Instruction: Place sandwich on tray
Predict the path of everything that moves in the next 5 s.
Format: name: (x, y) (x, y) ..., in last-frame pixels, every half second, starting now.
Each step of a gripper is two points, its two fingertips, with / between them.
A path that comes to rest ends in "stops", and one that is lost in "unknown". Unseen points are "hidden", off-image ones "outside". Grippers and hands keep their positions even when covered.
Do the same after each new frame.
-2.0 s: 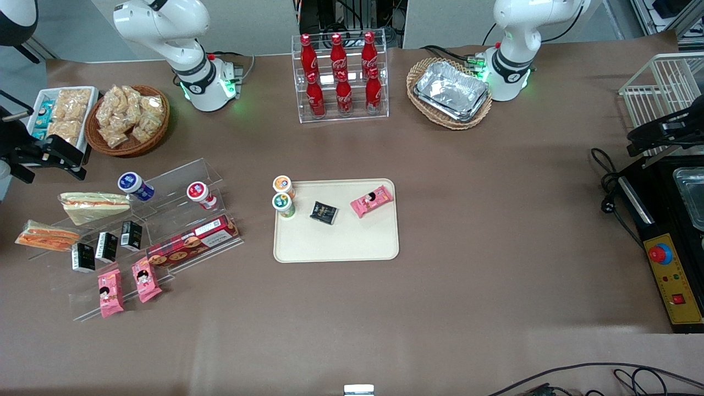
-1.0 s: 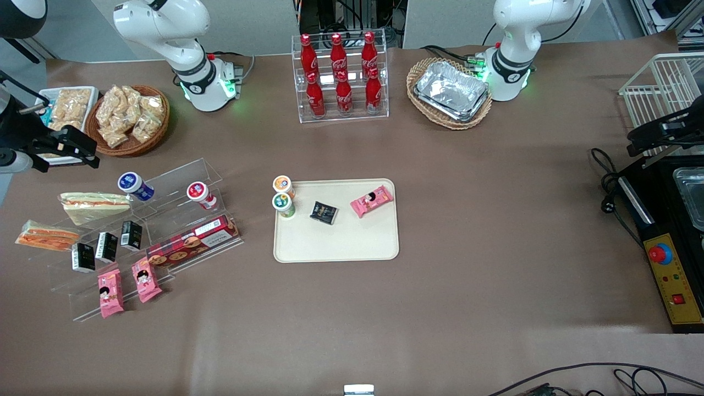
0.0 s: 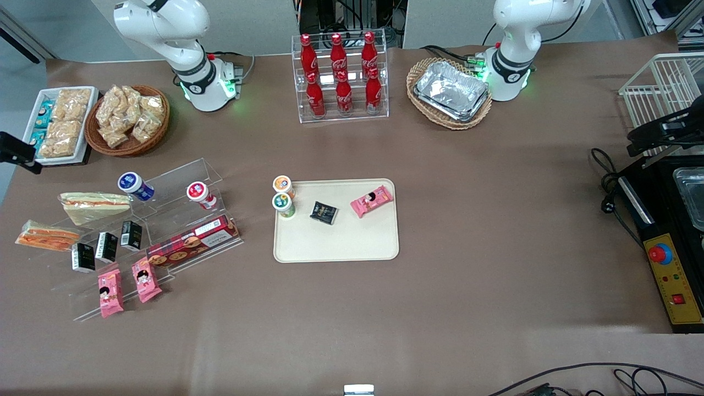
wrapped triangular sandwich with orange filling: (47, 235) (47, 235) (47, 235) (47, 235) (47, 235) (47, 235) (43, 236) (23, 240) (27, 237) (70, 231) (154, 223)
black two-finger gripper: (35, 154)/(40, 173) outside (3, 200)/(0, 227) (18, 207)/(0, 236) (35, 217)/(5, 248) (47, 226)/(17, 256) (49, 230)/(28, 253) (21, 228)/(18, 243) (22, 229)/(23, 241) (63, 228)/(61, 240) (143, 223)/(139, 236)

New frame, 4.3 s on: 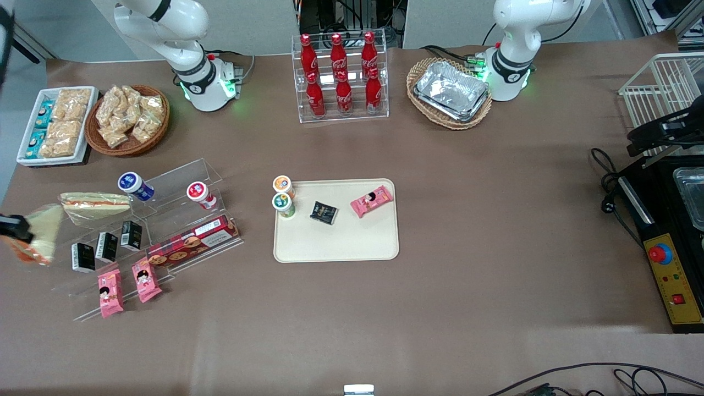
wrapped triangular sandwich with orange filling: (36, 234) (120, 226) (204, 218) (286, 211) (308, 223) (330, 235) (332, 241) stops
black two-finger gripper: (31, 230)/(30, 242) (111, 225)/(108, 238) (191, 220)/(187, 233) (269, 215)/(263, 229) (294, 223)/(289, 236) (318, 231)/(314, 244) (321, 237)/(317, 249) (321, 237)/(316, 253) (318, 236)/(313, 258) (288, 238)/(269, 258) (225, 239)/(170, 256)

